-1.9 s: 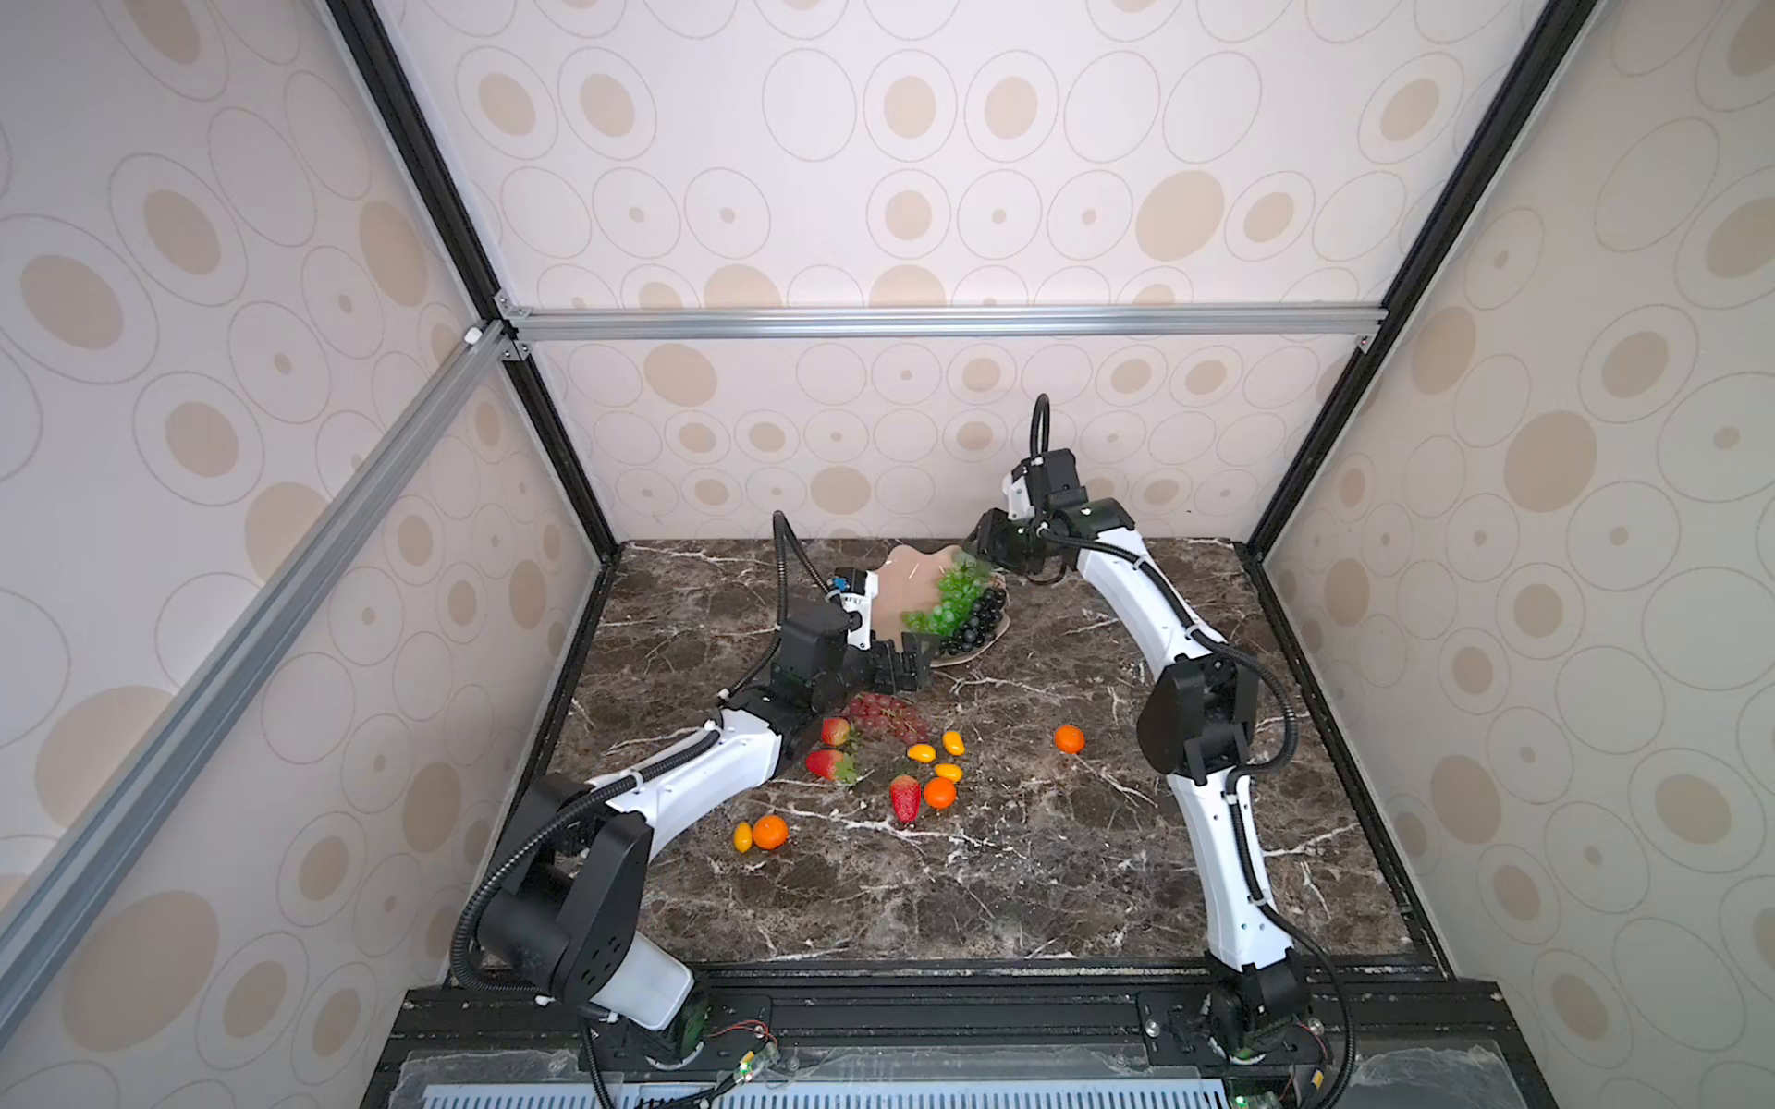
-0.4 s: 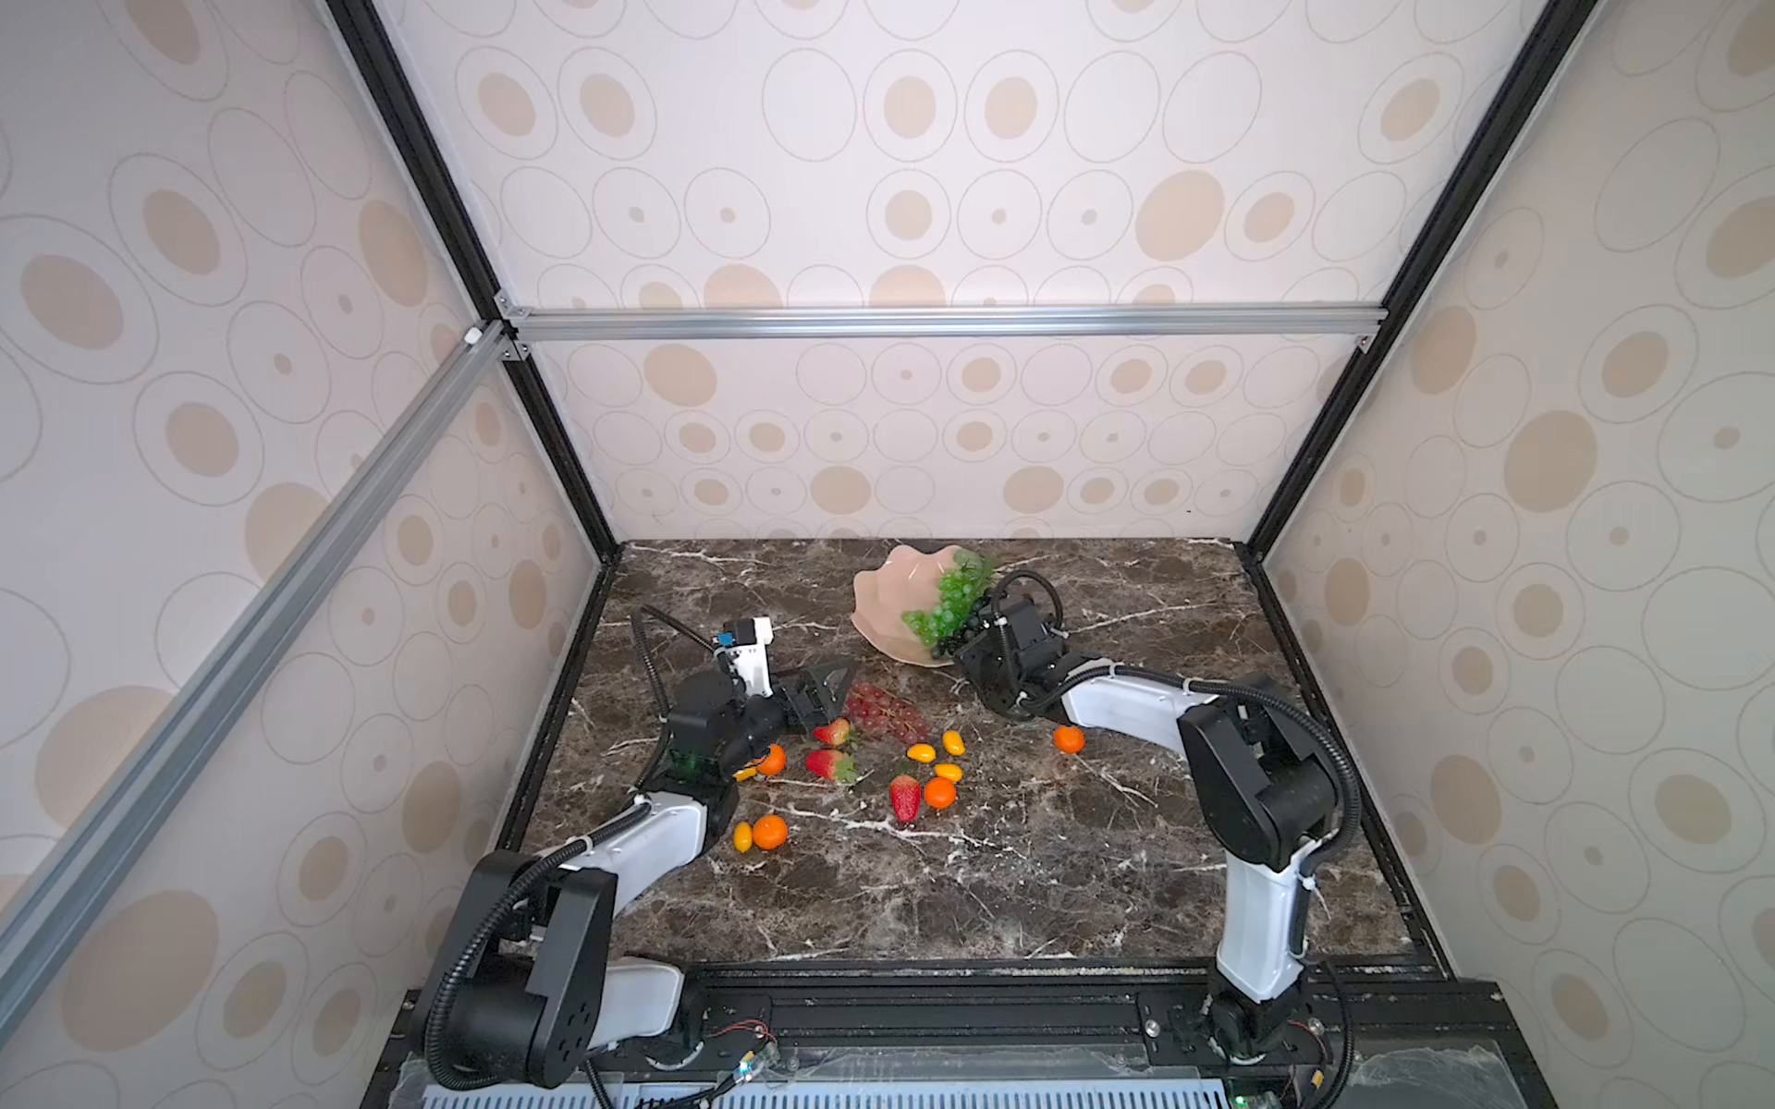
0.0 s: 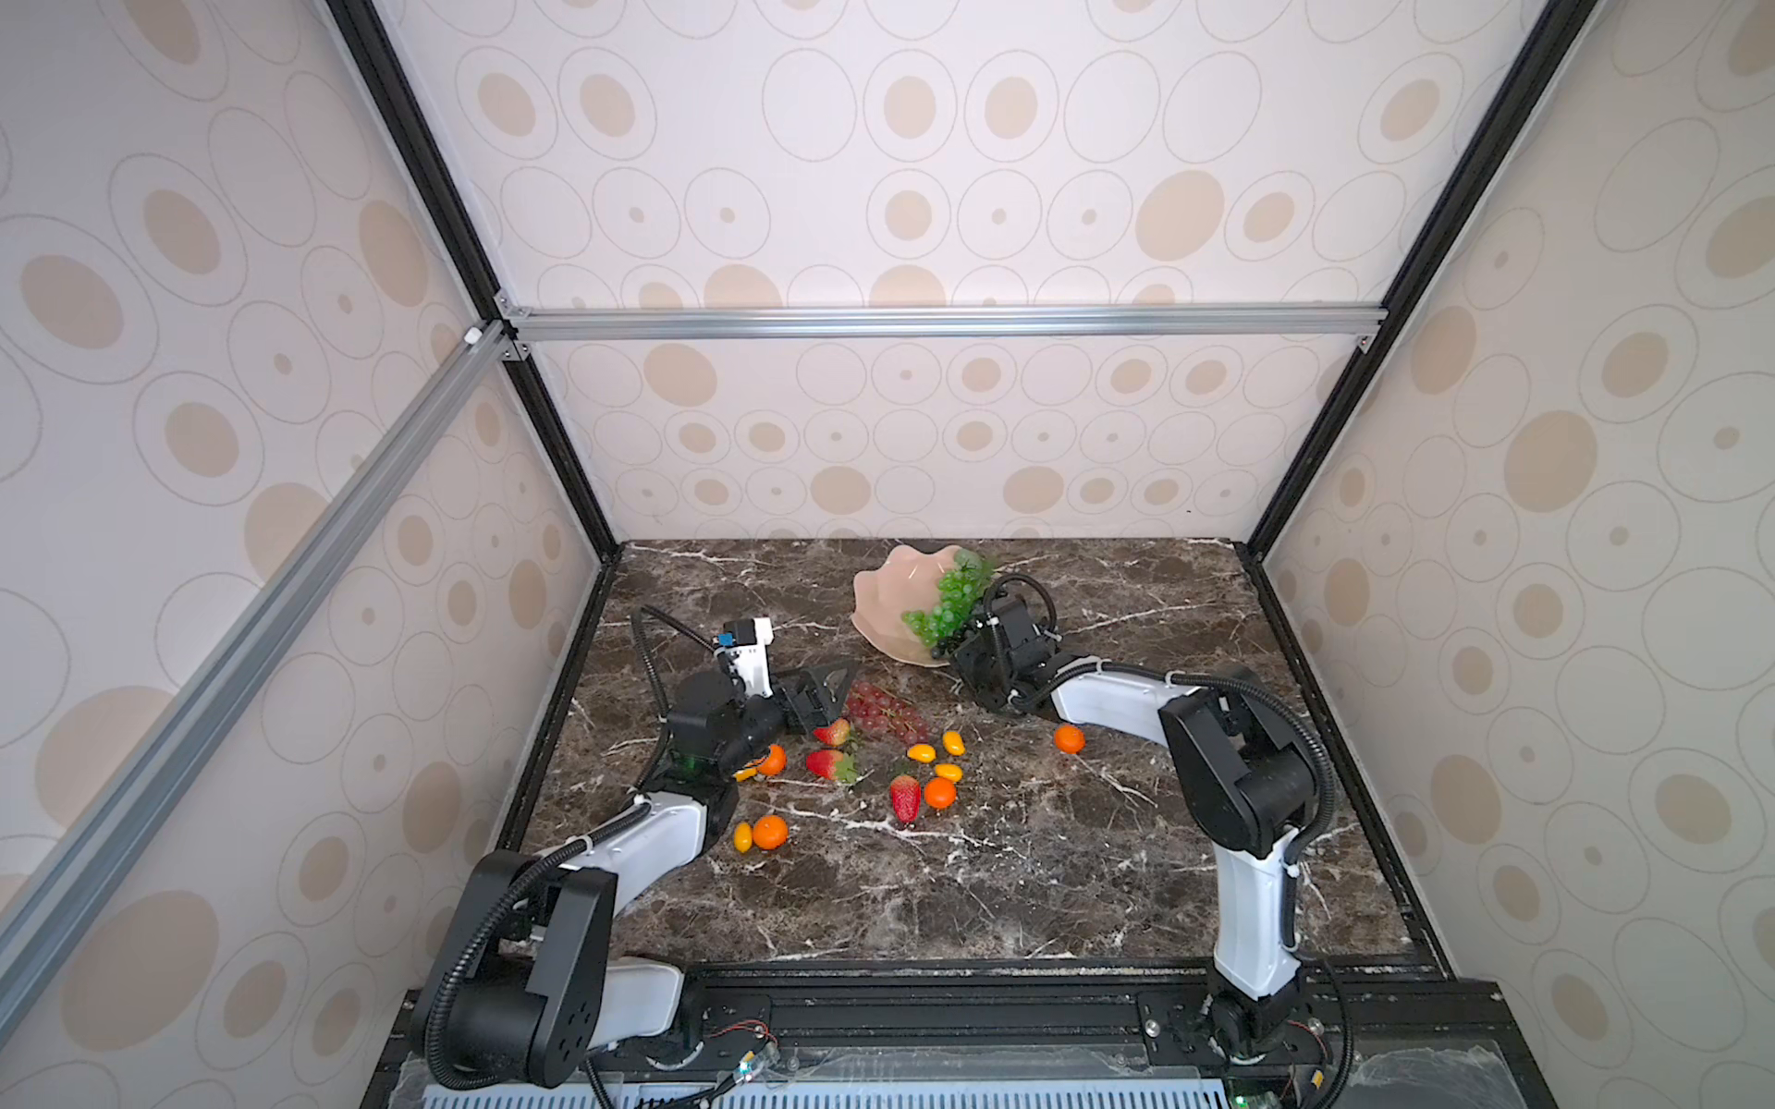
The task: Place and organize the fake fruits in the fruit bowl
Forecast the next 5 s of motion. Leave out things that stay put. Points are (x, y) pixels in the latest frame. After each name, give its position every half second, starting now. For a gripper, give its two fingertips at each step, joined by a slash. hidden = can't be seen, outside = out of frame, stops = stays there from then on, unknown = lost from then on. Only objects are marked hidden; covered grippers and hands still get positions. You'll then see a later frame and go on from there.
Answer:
beige scalloped fruit bowl: (924, 604) (924, 604) (921, 607) (941, 611) (957, 623) (962, 636) (973, 646) stops
green grape bunch: (949, 599) (949, 599) (940, 602) (960, 606) (975, 614) (975, 623) stops
black grape bunch: (973, 621) (973, 621) (971, 621) (994, 617) (1014, 620) (1017, 629) (1021, 635) (1021, 635) hidden hidden hidden
robot's left gripper: (814, 674)/(852, 665) (813, 675)/(851, 665) (812, 674)/(848, 664) (819, 677)/(855, 667) (870, 670)/(914, 676) (883, 678)/(932, 688) (886, 681)/(935, 691) (838, 678)/(896, 677) (796, 687)/(847, 669) (819, 674)/(845, 657) (827, 684)/(842, 672)
robot's right gripper: (954, 655)/(966, 675) (952, 654)/(956, 664) (952, 659)/(952, 659) (968, 660)/(968, 661) (1021, 661)/(1021, 661) (1027, 671)/(1027, 671) (1035, 656)/(1049, 674) (1065, 639)/(1098, 656) (970, 665)/(1003, 659) (943, 679)/(977, 667) (961, 688)/(996, 676)

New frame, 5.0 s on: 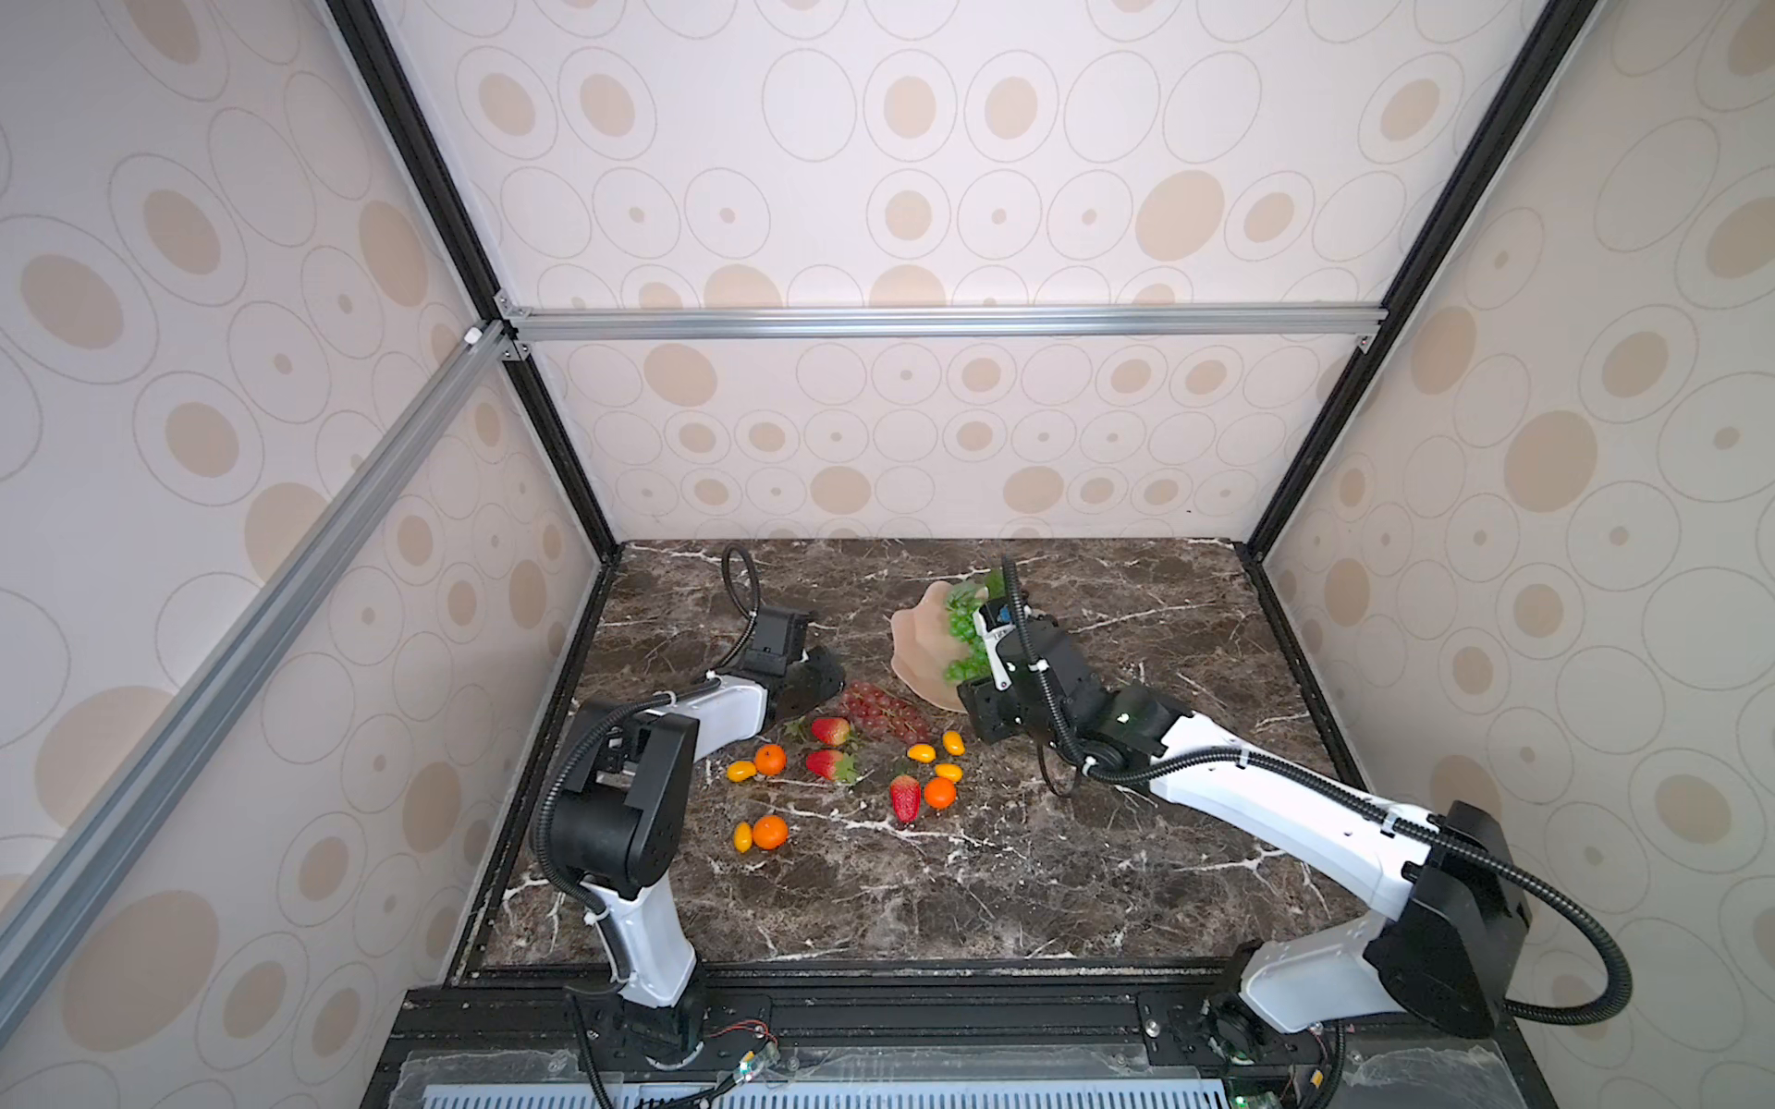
robot's left gripper: (827, 684)/(842, 672) (837, 684)/(847, 675) (845, 686)/(854, 677) (856, 681)/(860, 677) (859, 678)/(859, 678) (861, 640)/(861, 640) (844, 652)/(854, 645) (833, 690)/(847, 684) (834, 681)/(848, 677) (869, 657)/(881, 655) (886, 673)/(895, 672)
robot's right gripper: (961, 688)/(996, 676) (970, 699)/(1006, 687) (979, 696)/(1014, 685) (993, 694)/(1029, 684) (997, 698)/(1033, 688) (995, 700)/(1030, 691) (974, 716)/(1008, 704) (930, 735)/(962, 718) (935, 730)/(967, 715) (949, 734)/(982, 720) (971, 724)/(1007, 713)

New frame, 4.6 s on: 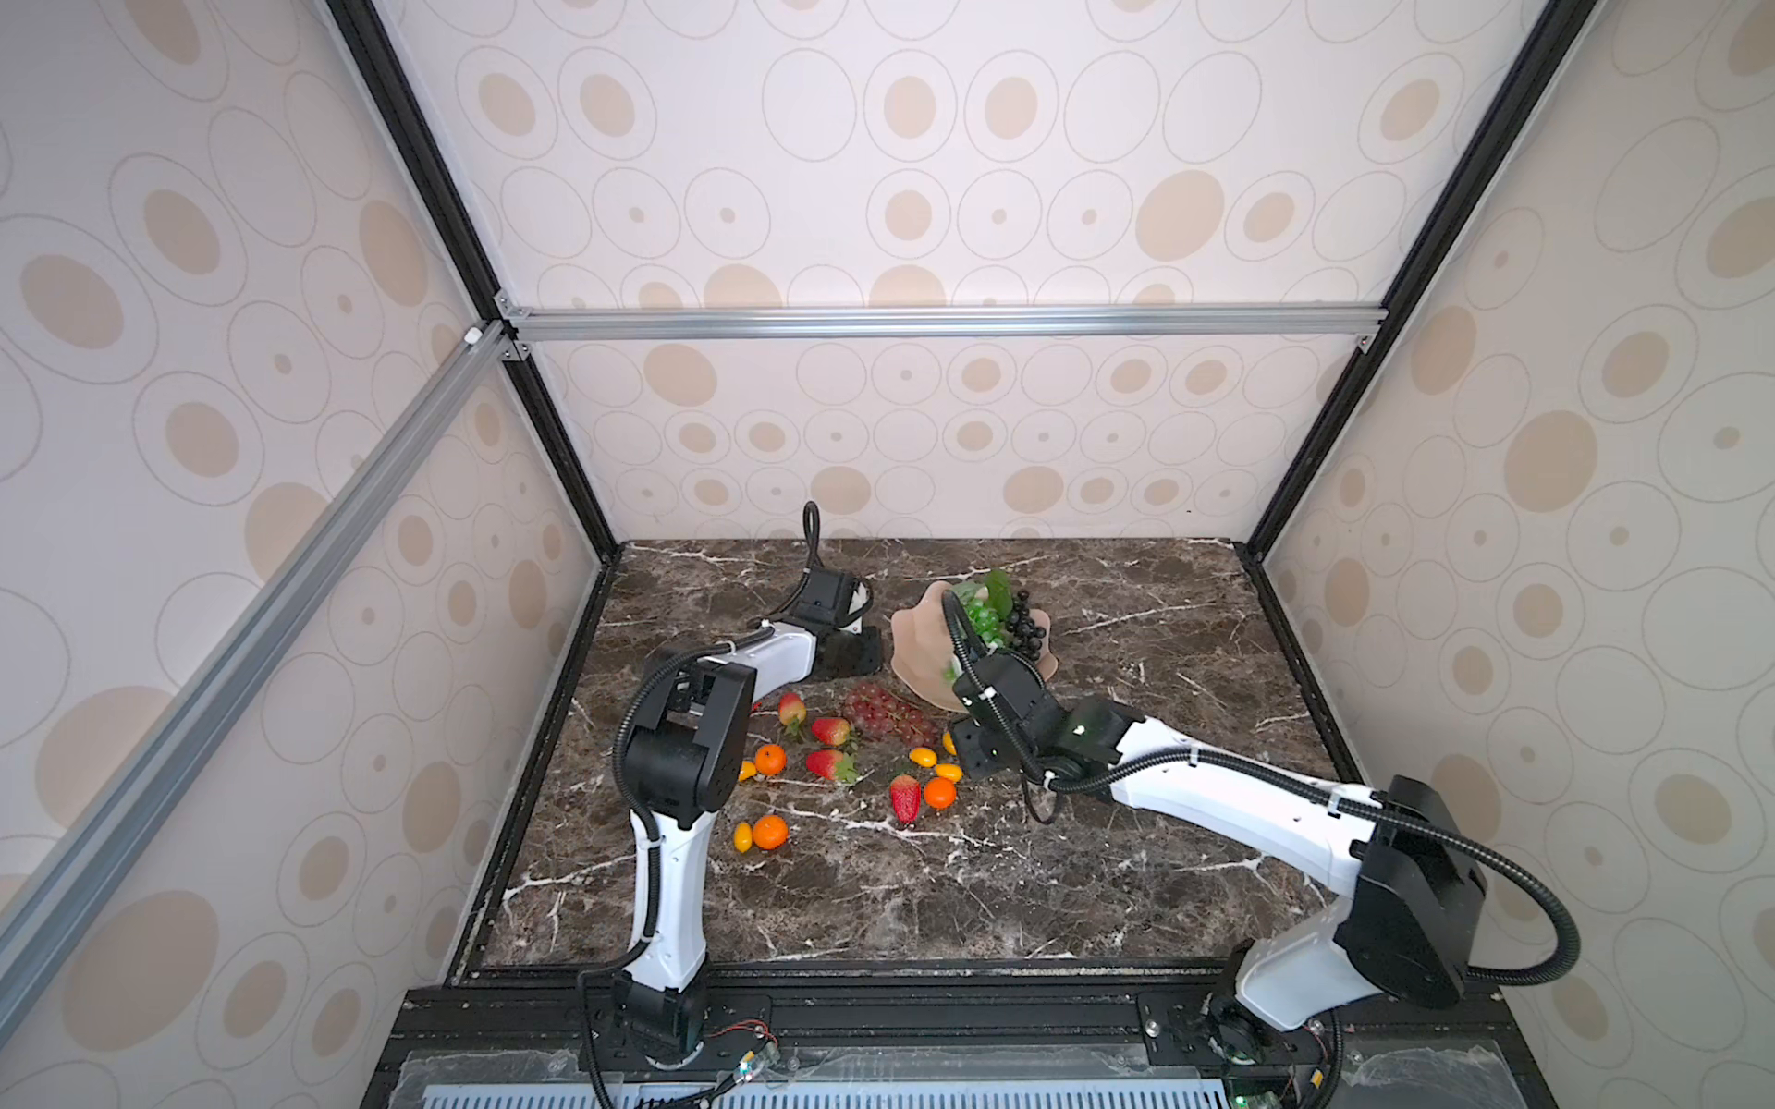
robot's left gripper: (875, 659)/(886, 657) (886, 674)/(895, 672) (870, 694)/(879, 693) (872, 728)/(882, 726) (861, 711)/(885, 710) (865, 711)/(890, 714) (860, 718)/(882, 722) (859, 715)/(875, 718) (860, 721)/(879, 724) (859, 718)/(868, 719) (855, 716)/(855, 716)

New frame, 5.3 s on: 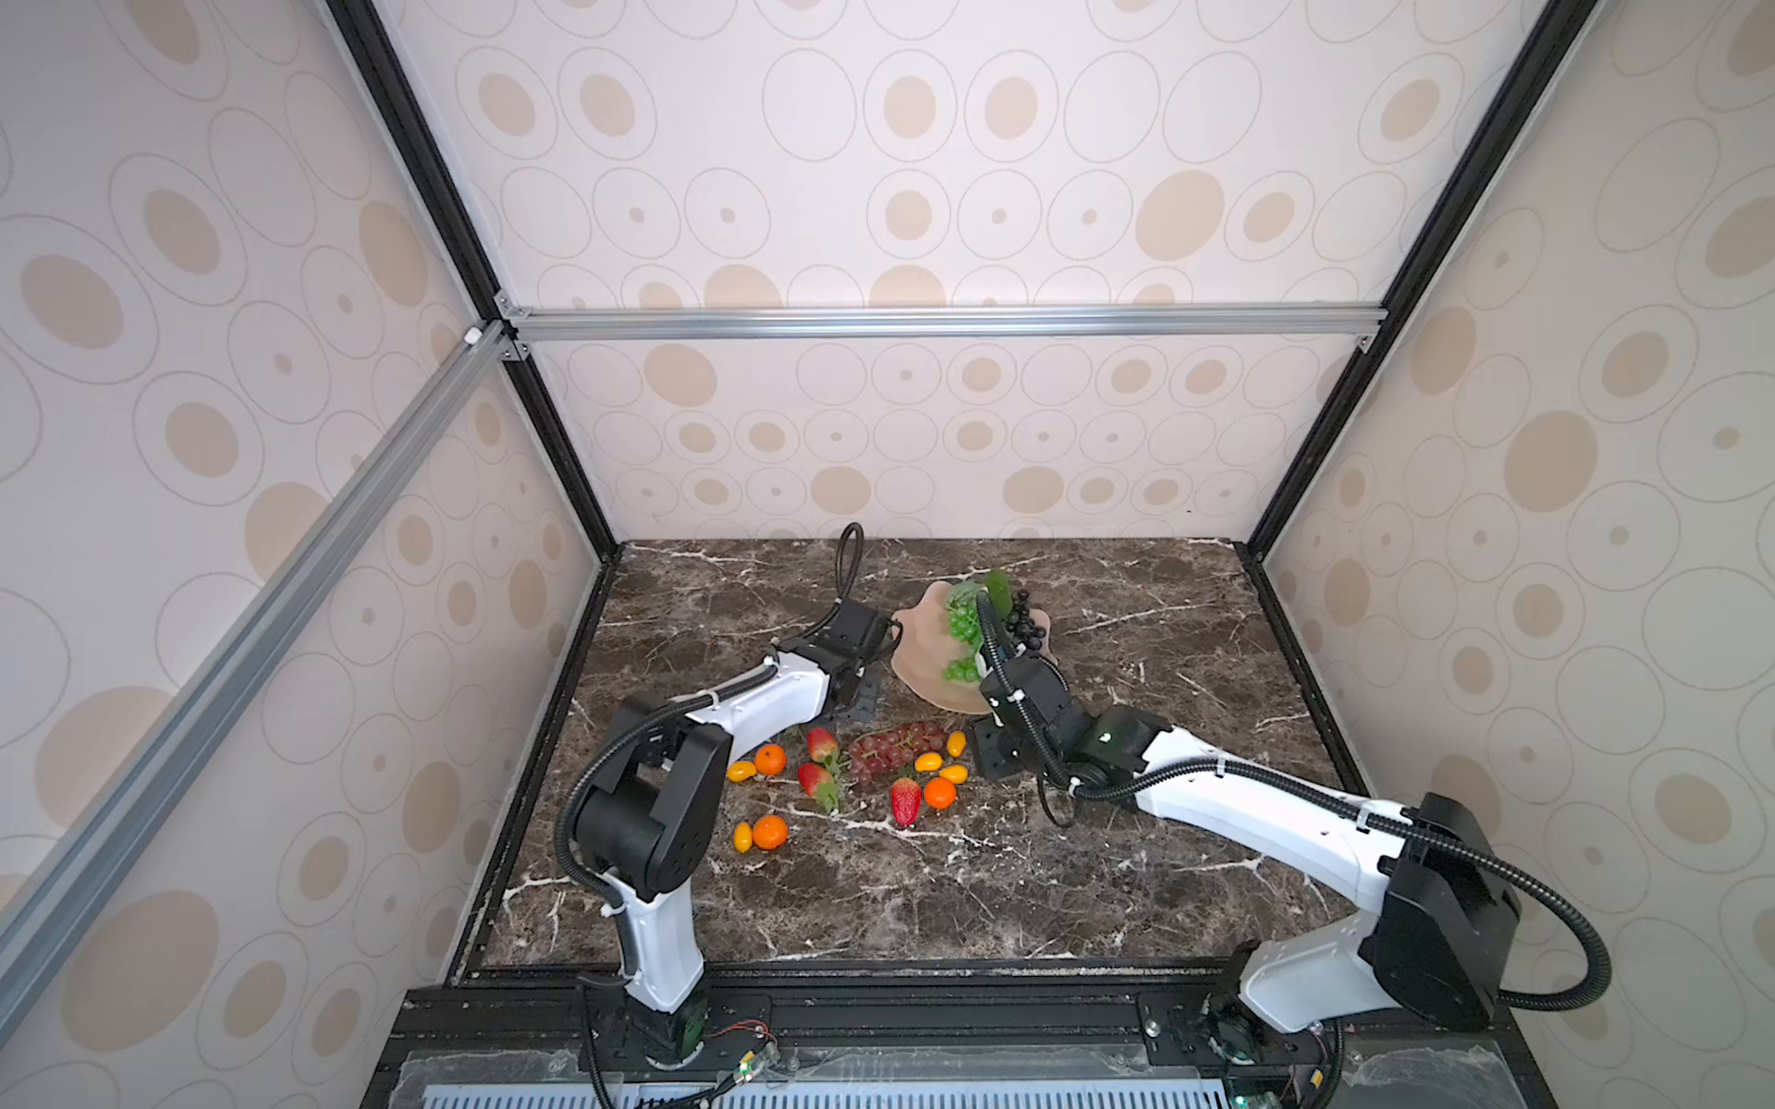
robot's left gripper: (848, 699)/(848, 699) (842, 758)/(842, 758) (852, 792)/(853, 792) (838, 797)/(846, 797) (832, 791)/(848, 791) (832, 775)/(854, 776) (848, 772)/(876, 773) (847, 762)/(875, 763) (866, 775)/(874, 775) (857, 780)/(870, 780) (850, 760)/(870, 763)

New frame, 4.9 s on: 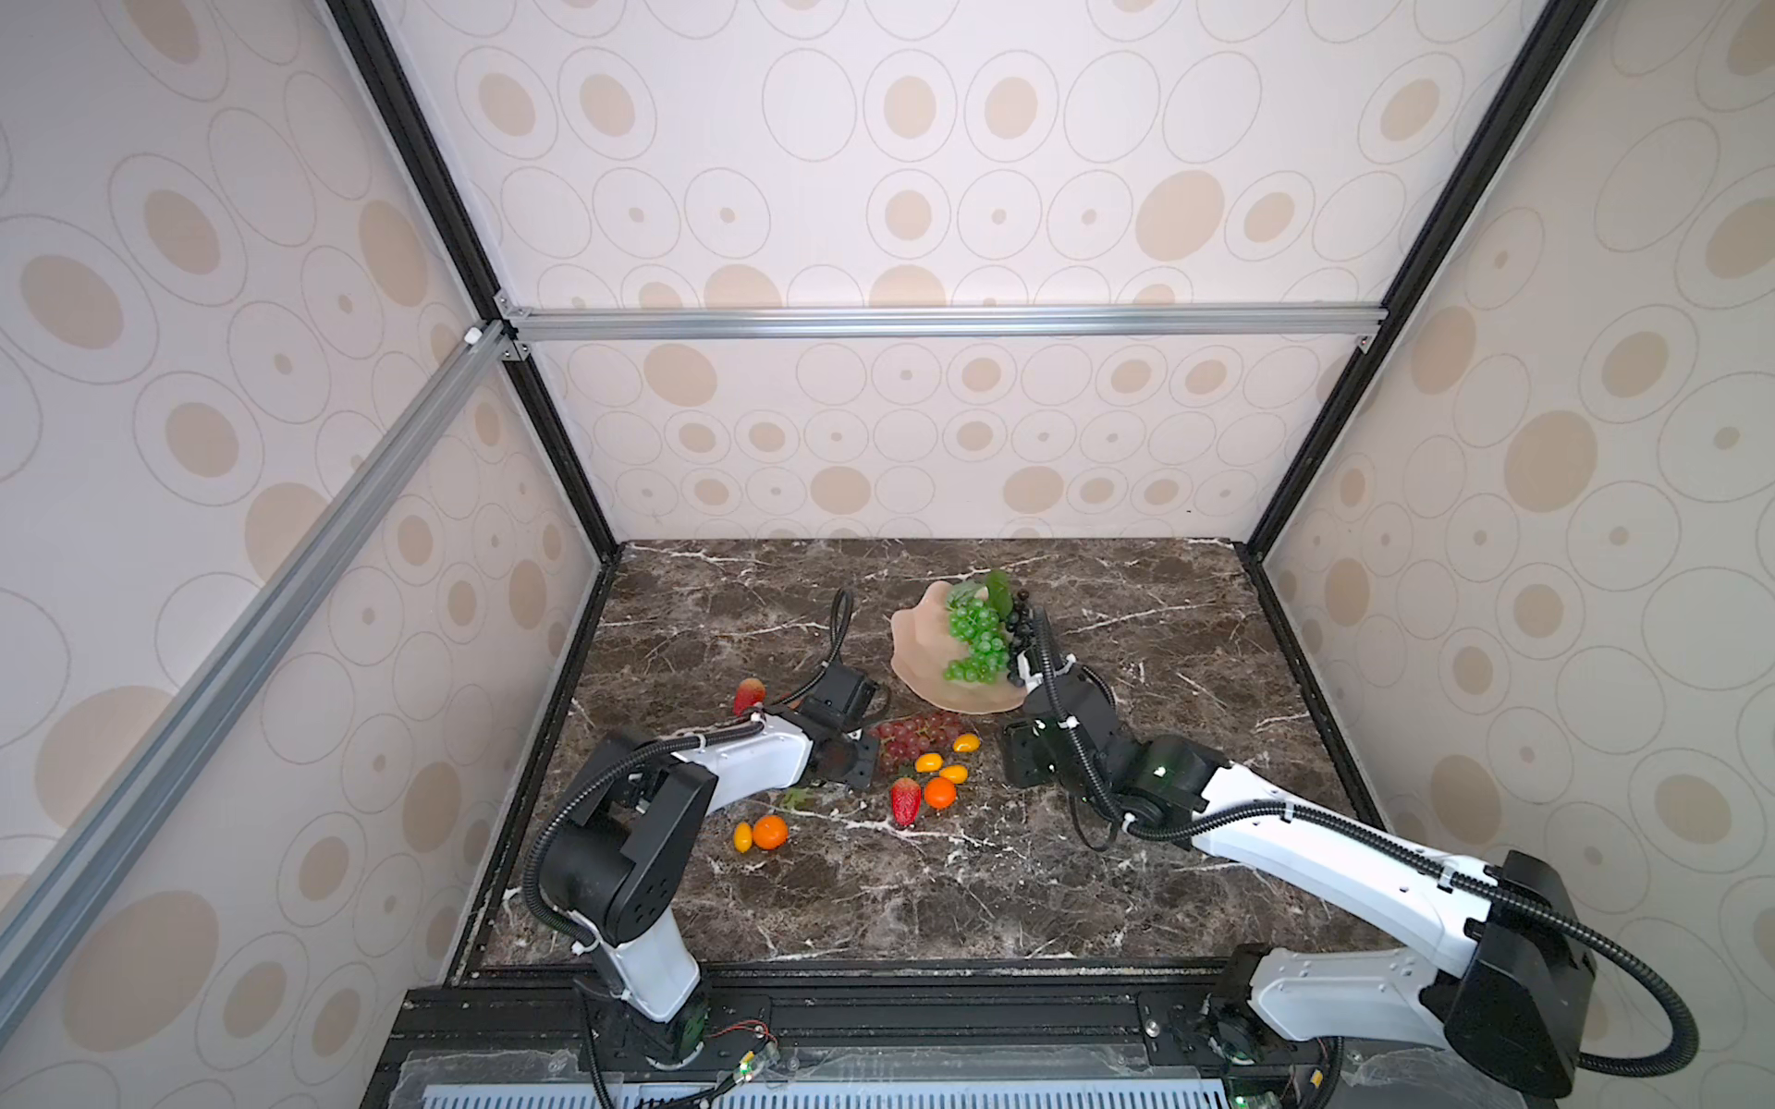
red grape bunch: (913, 740) (919, 736) (925, 733) (927, 733) (929, 734) (920, 733) (904, 729) (925, 688) (946, 646) (964, 646) (967, 655)
robot's left gripper: (850, 762)/(870, 764) (858, 758)/(880, 764) (873, 754)/(897, 762) (892, 756)/(902, 759) (896, 759)/(897, 759) (885, 758)/(885, 758) (877, 730)/(878, 730) (881, 683)/(881, 683) (916, 619)/(916, 620) (955, 632)/(955, 632) (959, 649)/(960, 649)
robot's right gripper: (999, 729)/(1038, 721) (1001, 730)/(1040, 721) (1000, 731)/(1040, 722) (998, 732)/(1037, 723) (995, 731)/(1034, 721) (992, 731)/(1031, 721) (999, 717)/(1040, 711) (1012, 698)/(1055, 699) (1031, 680)/(1065, 689) stops

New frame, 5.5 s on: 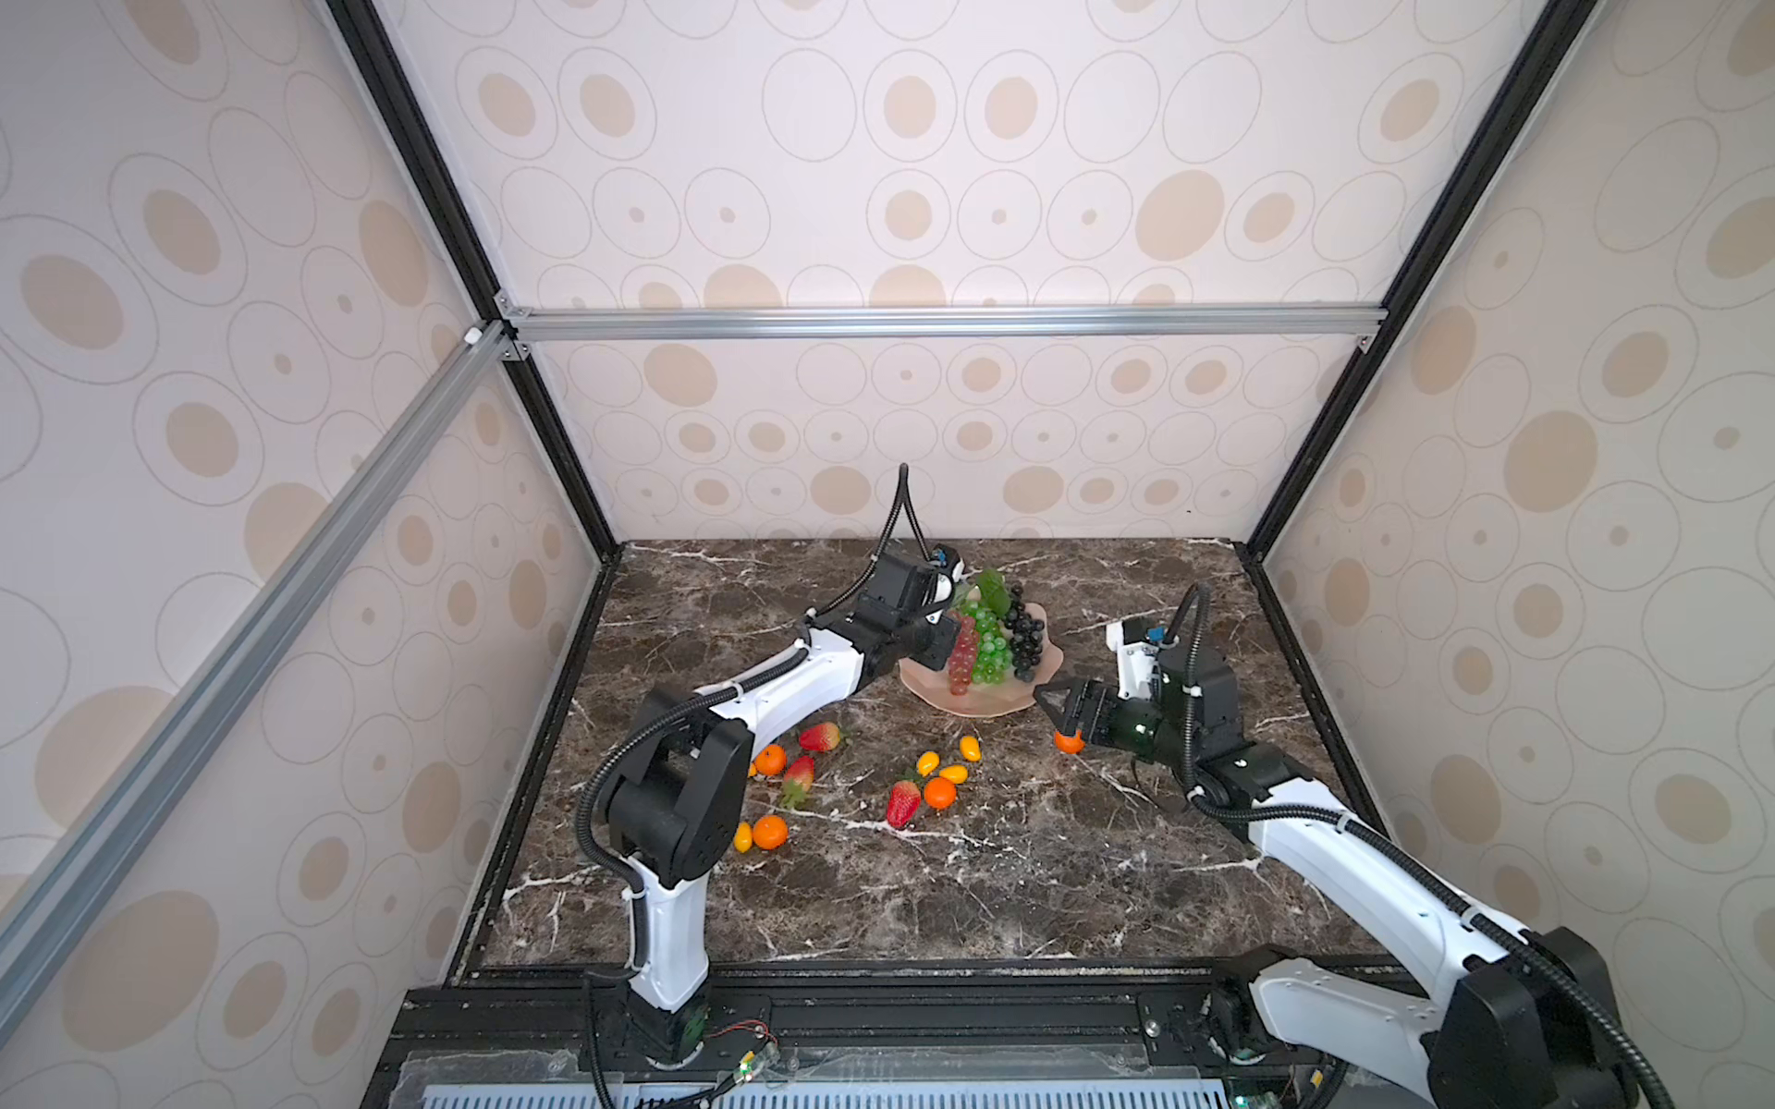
robot's left gripper: (946, 625)/(947, 625) (932, 613)/(932, 613) (926, 603)/(926, 603) (924, 605)/(929, 606) (913, 603)/(940, 609) (889, 601)/(947, 614) (893, 577)/(917, 580) (865, 584)/(882, 584) (892, 594)/(908, 595) (902, 599)/(918, 600) (864, 578)/(895, 580)

